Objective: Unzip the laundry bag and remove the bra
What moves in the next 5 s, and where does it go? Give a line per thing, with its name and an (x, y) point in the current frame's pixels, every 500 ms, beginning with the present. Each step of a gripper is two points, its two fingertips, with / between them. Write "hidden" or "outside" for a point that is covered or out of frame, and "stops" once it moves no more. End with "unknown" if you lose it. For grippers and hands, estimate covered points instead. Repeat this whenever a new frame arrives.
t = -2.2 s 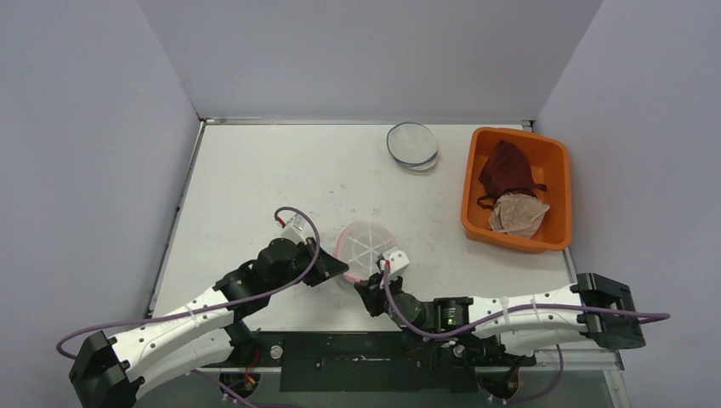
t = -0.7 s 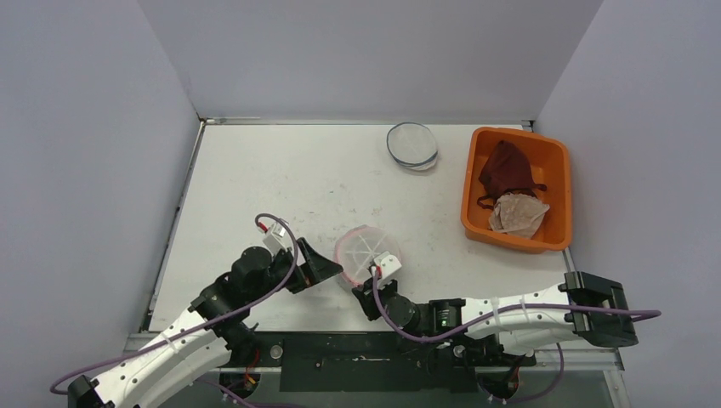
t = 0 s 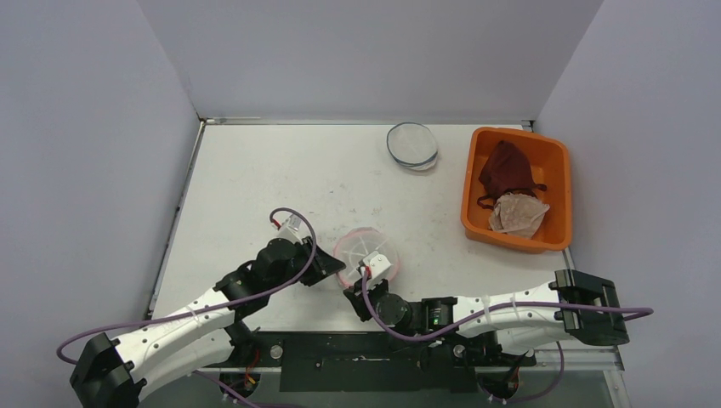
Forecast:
white mesh laundry bag with pink zipper: (366, 258) (366, 260) (365, 261) (362, 262) (356, 261) (354, 262) (355, 264) (359, 264) (359, 262) (352, 260) (343, 260)
robot's left gripper: (340, 266)/(344, 264) (344, 262)/(346, 261) (343, 260)/(344, 260) (331, 263)/(352, 253) (331, 294)/(354, 286) (330, 277)/(346, 267) (335, 264)/(337, 262) (339, 262)/(341, 261) (340, 253)/(347, 250) (311, 263)/(335, 256) (306, 290)/(326, 278)
robot's right gripper: (345, 291)/(348, 289) (360, 286)/(363, 284) (377, 285)/(380, 283) (378, 285)/(382, 284) (351, 288)/(354, 286) (344, 293)/(346, 291) (352, 289)/(355, 287) (374, 285)/(377, 283) (385, 281)/(388, 280) (360, 285)/(363, 284) (334, 287)/(337, 285)

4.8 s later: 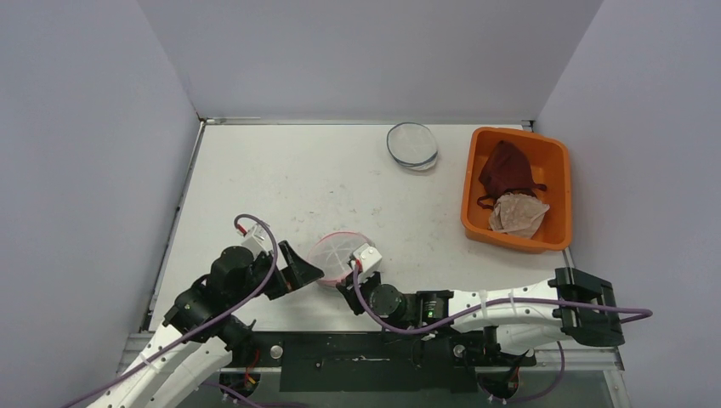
robot's left gripper: (300, 282)/(322, 272) (321, 289)/(335, 274) (329, 268)/(331, 266) (330, 265)/(331, 263) (329, 263)/(330, 262) (331, 263)/(332, 262) (336, 262)/(337, 260) (336, 256)/(337, 255) (337, 254)/(338, 253) (340, 260)/(342, 259) (337, 260)/(339, 259)
robot's right gripper: (338, 284)/(340, 282) (330, 291)/(333, 289) (335, 289)/(338, 287) (346, 286)/(348, 284) (360, 285)/(363, 283) (365, 285)/(368, 283) (356, 290)/(383, 277) (378, 278)/(400, 282) (373, 269)/(391, 280) (364, 265)/(378, 275) (359, 267)/(374, 281)

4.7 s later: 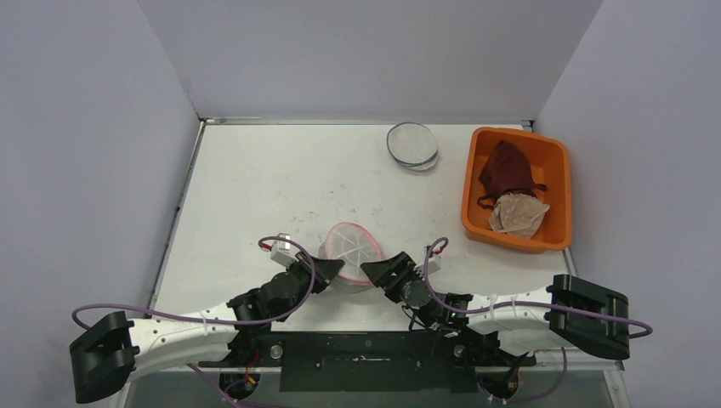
white mesh laundry bag with pink zipper: (353, 257) (346, 256) (347, 254) (336, 255) (322, 257) (334, 265) (349, 270) (355, 269) (359, 269) (363, 267) (364, 266)
orange bra with black straps: hidden hidden hidden hidden (320, 272) (331, 278) (345, 282) (349, 279) (352, 275) (353, 272) hidden
robot's left gripper: (341, 261)/(342, 260) (333, 256)/(334, 255) (337, 261)/(338, 260) (305, 265)/(324, 253) (257, 253)/(278, 239) (262, 261)/(284, 249) (300, 282)/(327, 279) (309, 280)/(323, 278) (325, 277)/(326, 277) (332, 271)/(333, 271) (333, 271)/(335, 271)
robot's right gripper: (362, 264)/(376, 276) (358, 269)/(372, 283) (359, 266)/(366, 273) (358, 238)/(362, 238) (325, 250)/(328, 246) (345, 258)/(348, 255) (369, 266)/(372, 263) (377, 267)/(381, 264) (375, 273)/(396, 256) (346, 277)/(372, 257) (342, 272)/(361, 258)

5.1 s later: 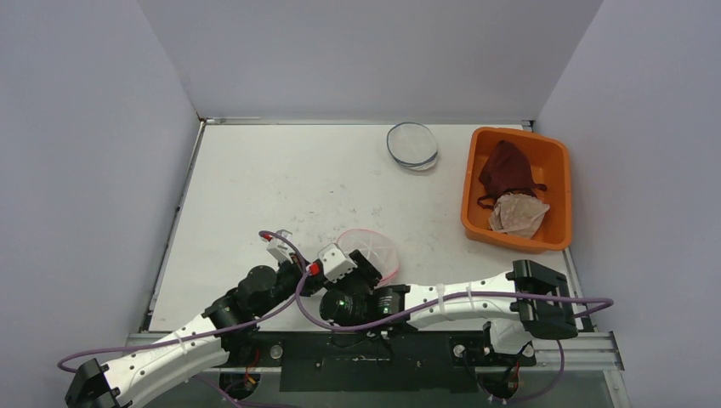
white mesh laundry bag with pink zipper: (364, 266) (361, 268) (360, 263) (359, 252) (348, 230) (359, 240) (369, 251) (376, 258) stops
orange bra with black straps: hidden (354, 273) (355, 271) (355, 259) (348, 238) (350, 246) (351, 254) (351, 260) (350, 263) (349, 266) (352, 261)
robot's left gripper: (334, 271)/(335, 271) (333, 270)/(334, 270) (328, 269)/(330, 269) (324, 247)/(325, 247) (322, 219)/(323, 219) (319, 248)/(320, 248) (321, 259)/(323, 259) (321, 264)/(322, 264) (321, 270)/(322, 269) stops
robot's right gripper: (344, 270)/(361, 257) (354, 264)/(358, 261) (394, 240)/(398, 239) (391, 211)/(394, 210) (368, 199)/(371, 197) (384, 229)/(387, 227) (416, 236)/(438, 233) (379, 242)/(393, 236) (347, 283)/(360, 272) (356, 296)/(374, 279) (324, 280)/(342, 260)

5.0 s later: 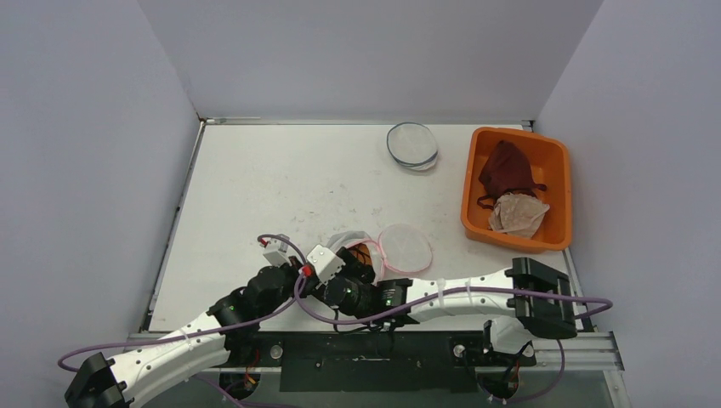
robot's left gripper: (321, 274)/(322, 273) (321, 273)/(322, 273) (322, 272)/(323, 272) (322, 275)/(324, 275) (324, 275)/(325, 275) (324, 276)/(325, 275) (324, 277)/(326, 276) (325, 276)/(326, 276) (325, 276)/(327, 276) (326, 275)/(327, 275) (330, 261)/(331, 261)
robot's right gripper: (326, 282)/(344, 261) (336, 275)/(353, 258) (338, 274)/(358, 257) (333, 270)/(354, 251) (346, 263)/(353, 257) (355, 259)/(367, 252) (333, 277)/(356, 258) (342, 270)/(358, 257) (342, 265)/(359, 253) (348, 260)/(351, 258) (347, 267)/(350, 264)

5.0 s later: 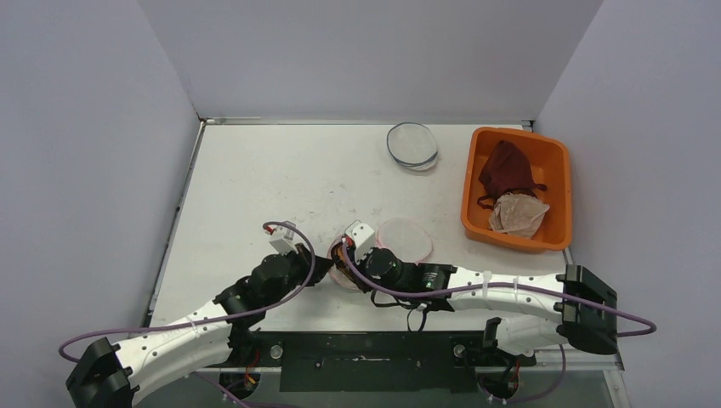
orange bra with black straps: (353, 263) (356, 258) (382, 221) (457, 165) (515, 155) (517, 160) (514, 163) (511, 167) stops
robot's left gripper: (330, 261)/(331, 260) (331, 259)/(332, 259) (330, 259)/(332, 259) (319, 261)/(335, 257) (308, 266)/(331, 257) (299, 266)/(320, 253) (296, 269)/(319, 254) (296, 268)/(318, 254) (301, 261)/(327, 255) (318, 272)/(345, 272) (322, 267)/(331, 266)
robot's right gripper: (346, 269)/(349, 266) (349, 261)/(352, 258) (376, 216)/(380, 213) (450, 162)/(456, 162) (507, 142)/(512, 143) (515, 146)/(519, 148) (502, 153)/(512, 156) (489, 145)/(517, 154) (405, 138)/(440, 142) (361, 256)/(390, 245) (383, 259)/(395, 255)

